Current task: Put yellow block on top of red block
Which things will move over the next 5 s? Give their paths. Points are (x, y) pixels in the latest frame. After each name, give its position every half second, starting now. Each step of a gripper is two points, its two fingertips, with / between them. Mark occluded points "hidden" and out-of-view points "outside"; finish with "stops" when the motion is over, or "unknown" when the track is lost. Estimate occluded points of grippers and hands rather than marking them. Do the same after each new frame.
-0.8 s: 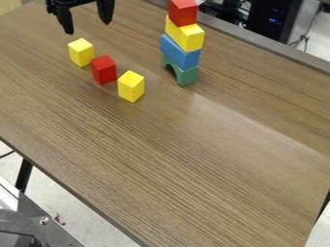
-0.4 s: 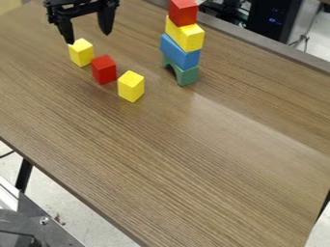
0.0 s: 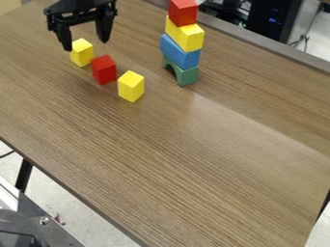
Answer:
yellow cube: (81, 52) (82, 52) (83, 52) (84, 48) (89, 33) hidden hidden hidden hidden hidden (189, 1)
black robot gripper: (69, 51)/(105, 42) (70, 53)/(102, 46) (72, 56)/(98, 49) (73, 55)/(97, 49) (77, 40)/(100, 34) outside outside outside outside outside outside

